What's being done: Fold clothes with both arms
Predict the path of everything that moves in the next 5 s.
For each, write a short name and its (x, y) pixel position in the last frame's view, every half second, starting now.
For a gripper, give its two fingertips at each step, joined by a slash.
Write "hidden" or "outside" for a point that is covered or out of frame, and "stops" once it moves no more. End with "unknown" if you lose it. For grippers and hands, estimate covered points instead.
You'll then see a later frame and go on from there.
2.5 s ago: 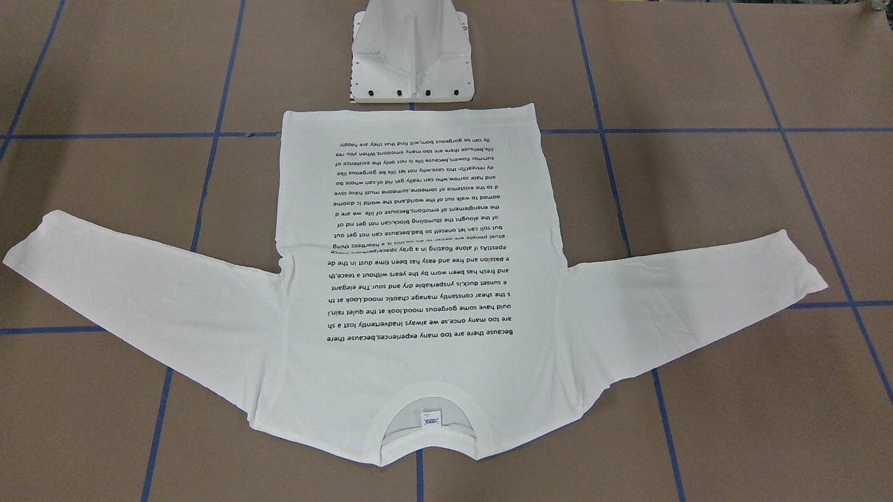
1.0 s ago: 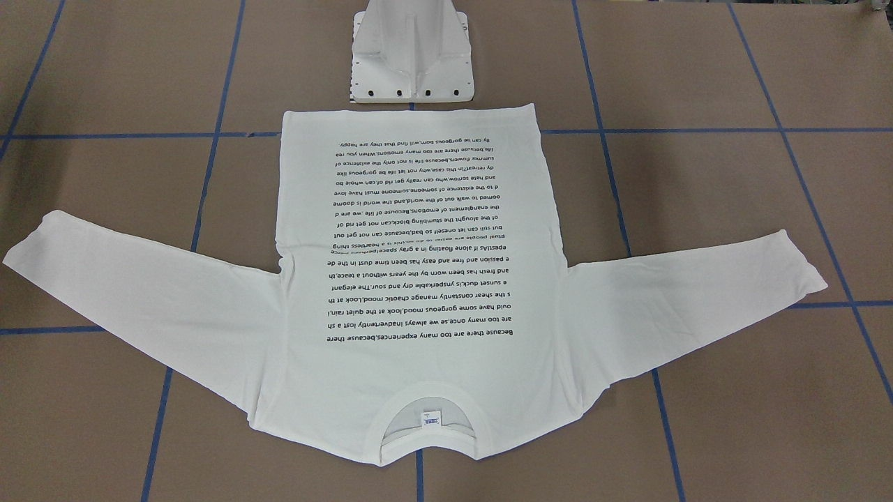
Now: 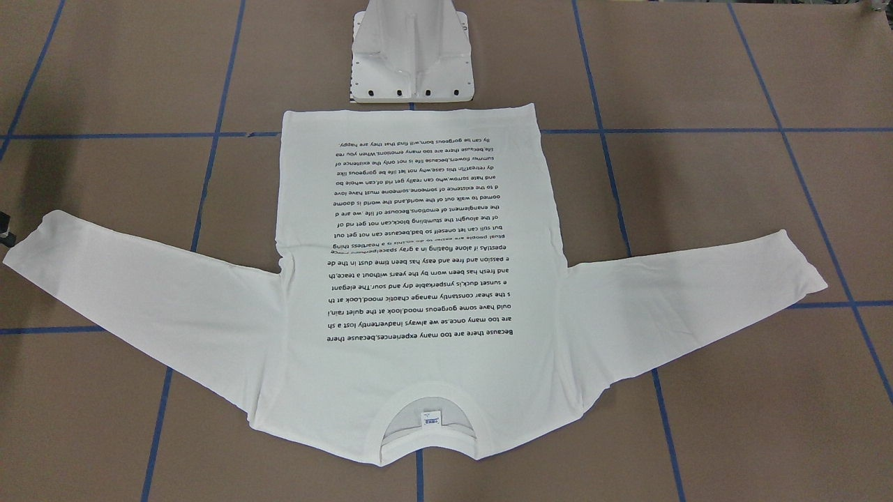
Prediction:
white long-sleeved printed shirt: (417, 290) (417, 290) (417, 290) (417, 290) (417, 290) (419, 290) (422, 290) (424, 290) (440, 290) (458, 290) (461, 290)
robot's right gripper: (12, 243)/outside (42, 242)/outside (52, 244)/(1, 253) (49, 244)/(3, 252) (45, 244)/(7, 250) (38, 248)/(20, 251) (32, 250)/(30, 250) (79, 228)/(78, 228) (230, 220)/(229, 220) (431, 210)/(430, 210) (504, 211)/(503, 212)

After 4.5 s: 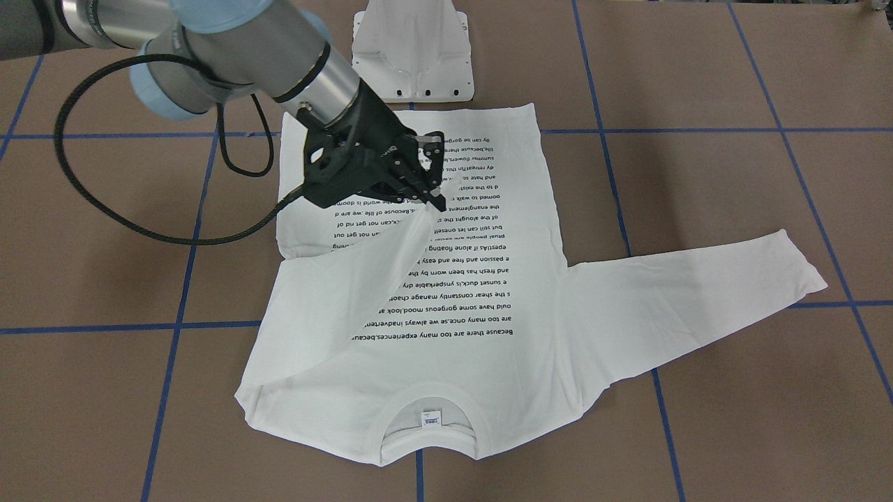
robot's left gripper: outside outside outside outside outside outside/(887, 261) (860, 261)/(821, 264) (834, 264)/(795, 269) (822, 264)/(784, 269) stops
robot's right gripper: (436, 209)/(434, 210) (505, 212)/(504, 212) (530, 249)/(529, 249) (558, 265)/(542, 269) (589, 251)/(535, 265) (540, 246)/(484, 254) (436, 243)/(378, 248) (342, 232)/(281, 241) (329, 229)/(267, 238) stops

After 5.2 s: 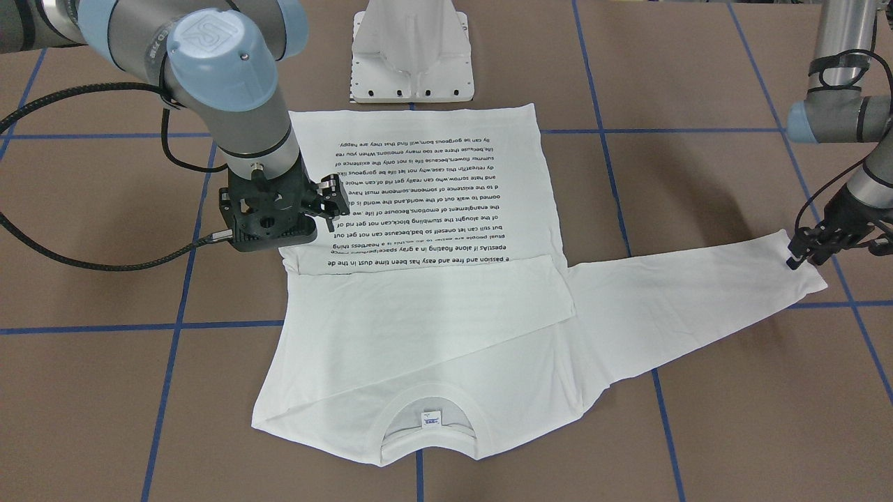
white long-sleeved printed shirt: (465, 290) (464, 290) (462, 290) (455, 290) (444, 289) (432, 289) (424, 287) stops
robot's left gripper: (816, 263)/(790, 267) (807, 266)/(794, 268) (795, 267)/(794, 267) (765, 267)/(764, 267) (656, 273)/(655, 273) (518, 252)/(517, 252) (383, 215)/(382, 216) (355, 248)/(354, 248) (342, 252)/(341, 252) (334, 246)/(332, 246) (345, 240)/(308, 243)
robot's right gripper: (328, 228)/(267, 236) (327, 228)/(265, 237) (320, 230)/(259, 239) (283, 223)/(220, 231) (222, 224)/(160, 231) (151, 228)/(88, 235) (122, 229)/(59, 236) (122, 231)/(58, 237) (124, 237)/(61, 242) stops

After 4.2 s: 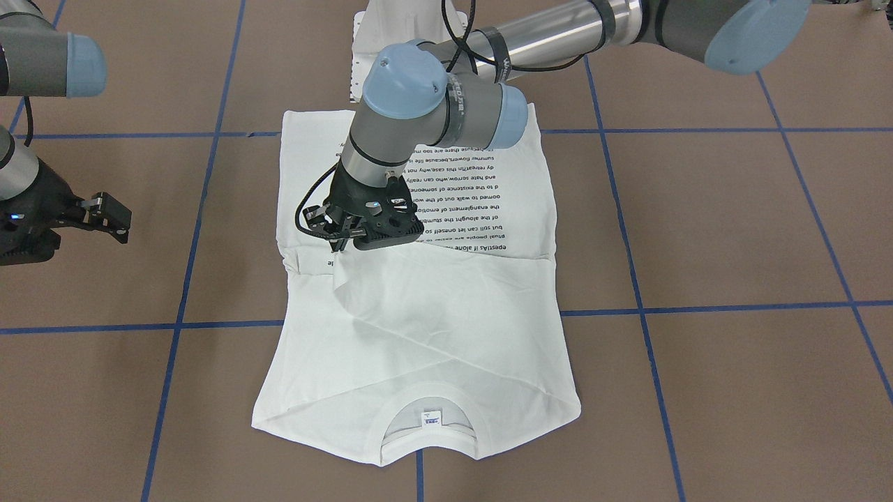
robot's left gripper: (336, 247)/(335, 247) (336, 244)/(321, 246) (364, 239)/(313, 242) (448, 205)/(396, 201) (531, 161)/(480, 151) (546, 143)/(496, 131) (545, 136)/(494, 122) stops
robot's right gripper: (124, 239)/(62, 244) (126, 239)/(64, 244) (143, 238)/(82, 244) (219, 219)/(167, 223) (282, 159)/(236, 160) (312, 136)/(269, 135) (313, 132)/(272, 131) (314, 125)/(274, 124) (308, 124)/(279, 123) (304, 124)/(279, 122) (295, 122)/(289, 122)

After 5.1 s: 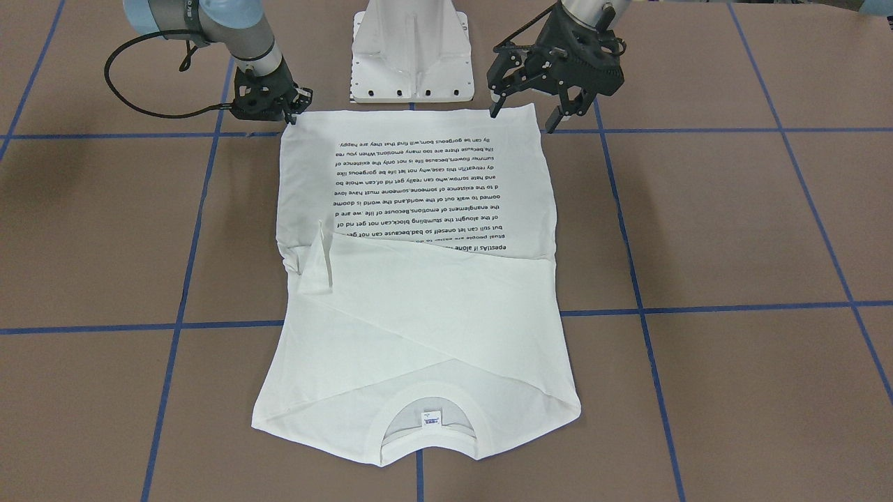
robot's left gripper: (545, 131)/(494, 116) (568, 137)/(520, 131) (564, 120)/(524, 123) (551, 110)/(518, 117) (545, 111)/(519, 117) (536, 108)/(517, 112) stops

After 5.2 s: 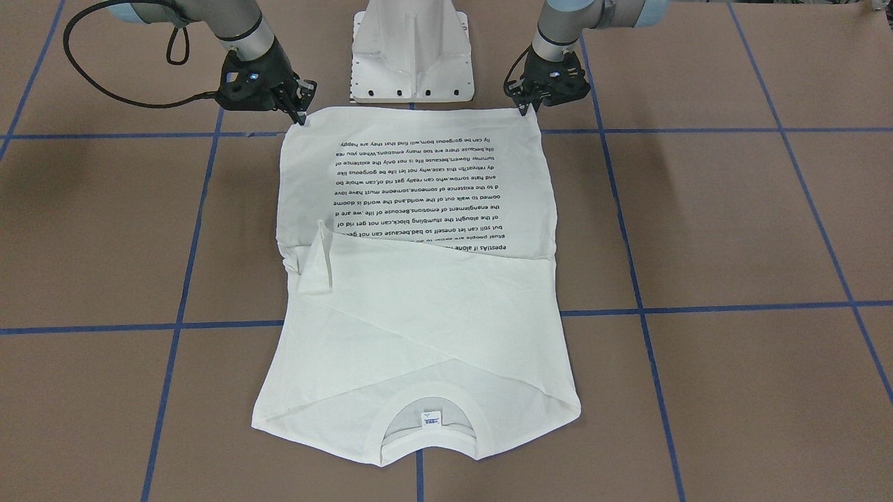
white long-sleeved printed shirt: (417, 286) (417, 283) (416, 281) (412, 248) (409, 216) (409, 224) (410, 232) (411, 260) (412, 285) stops
robot's left gripper: (534, 110)/(521, 114) (526, 111)/(525, 111) (520, 93)/(519, 93) (525, 53)/(524, 53) (523, 20)/(522, 20) (525, 14)/(524, 14) (547, 61)/(546, 61) (556, 155)/(555, 155) (575, 233)/(574, 234) (580, 286)/(579, 286) (586, 303)/(585, 304)
robot's right gripper: (303, 123)/(301, 123) (302, 124)/(301, 123) (294, 114)/(293, 114) (271, 70)/(270, 70) (258, 21)/(257, 21) (252, 27)/(250, 27) (265, 98)/(264, 99) (245, 211)/(243, 211) (245, 282)/(243, 282) (239, 301)/(237, 301) (243, 310)/(242, 309)

